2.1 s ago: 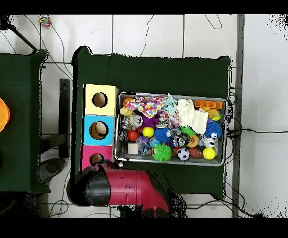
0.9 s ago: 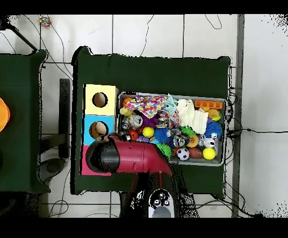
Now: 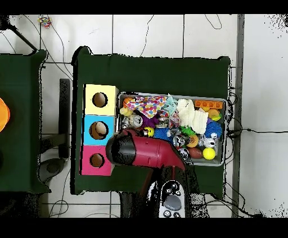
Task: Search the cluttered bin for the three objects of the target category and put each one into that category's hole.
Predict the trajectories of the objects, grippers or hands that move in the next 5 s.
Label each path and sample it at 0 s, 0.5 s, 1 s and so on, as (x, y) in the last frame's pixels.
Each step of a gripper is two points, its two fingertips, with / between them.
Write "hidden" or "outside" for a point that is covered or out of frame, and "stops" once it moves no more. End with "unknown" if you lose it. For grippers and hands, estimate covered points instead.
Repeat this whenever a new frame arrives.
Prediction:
gripper: (137, 131)/(146, 131) (146, 131)/(155, 131) (157, 131)/(166, 132) (152, 140)/(161, 141) (146, 150)/(154, 151) (141, 152)/(149, 153) (135, 150)/(143, 151) (132, 147)/(141, 147) (131, 145)/(140, 145) (133, 145)/(141, 145) (137, 146)/(146, 145)

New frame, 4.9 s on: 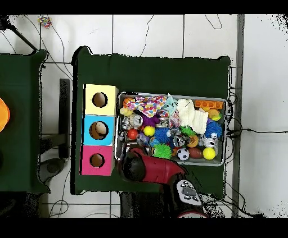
gripper: (135, 145)/(144, 145) (139, 146)/(148, 145) (141, 145)/(149, 144) (142, 145)/(150, 144) (143, 146)/(151, 145) (142, 147)/(150, 146) (142, 147)/(150, 146) (143, 147)/(150, 146) (143, 147)/(150, 146) (143, 147)/(150, 146) (143, 145)/(149, 144)

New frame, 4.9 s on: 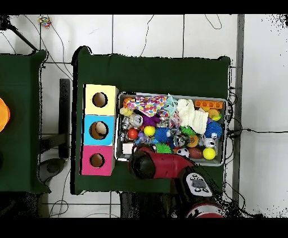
crushed clear plastic bottle: (145, 144) (142, 140) (140, 139) (141, 141) stops
gripper: (143, 146)/(149, 145) (143, 140)/(143, 140) (138, 136)/(138, 136) (137, 135)/(137, 135) (132, 137)/(141, 136) (132, 139)/(141, 138) (134, 142)/(143, 142) (141, 144)/(150, 145) (141, 142)/(149, 145) (141, 141)/(149, 144) (142, 139)/(150, 143)

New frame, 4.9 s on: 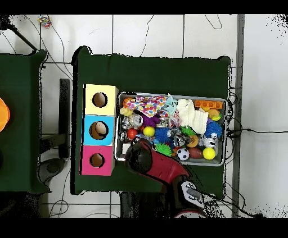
crushed clear plastic bottle: (142, 141) (142, 141) (142, 141) (142, 141) (140, 140) (134, 139) (128, 138) (129, 129) (119, 123) (114, 123) (117, 121)
gripper: (142, 140)/(150, 143) (143, 137)/(150, 141) (143, 138)/(150, 141) (143, 138)/(150, 141) (142, 137)/(149, 141) (135, 137)/(142, 140) (128, 137)/(136, 139) (131, 129)/(139, 132) (119, 121)/(127, 123) (114, 122)/(122, 123) (117, 118)/(126, 120)

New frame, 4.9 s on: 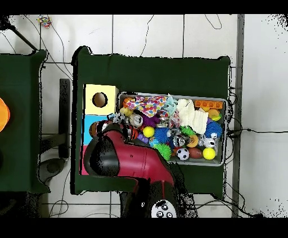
crushed clear plastic bottle: (117, 121) (115, 120) (114, 120) (116, 118) (113, 118) (109, 119) (106, 121) (105, 123) stops
gripper: (117, 118)/(126, 120) (114, 119)/(122, 120) (113, 119)/(121, 120) (116, 115)/(124, 116) (114, 115)/(121, 116) (110, 117)/(117, 118) (107, 120)/(114, 121) (104, 121)/(113, 122) stops

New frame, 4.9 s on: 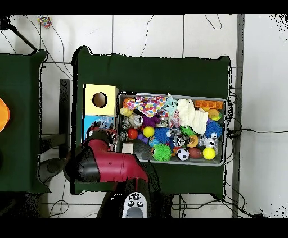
crushed clear plastic bottle: (105, 123) (105, 123) (104, 123) (104, 123) (104, 123) (104, 123) (103, 126) (101, 128) stops
gripper: (104, 123)/(114, 124) (104, 123)/(113, 124) (104, 124)/(113, 125) (103, 124)/(113, 125) (104, 124)/(113, 125) (103, 123)/(113, 124) (102, 124)/(112, 125) (103, 126)/(113, 127) (102, 126)/(112, 127) (105, 124)/(115, 125) (120, 116)/(130, 118)

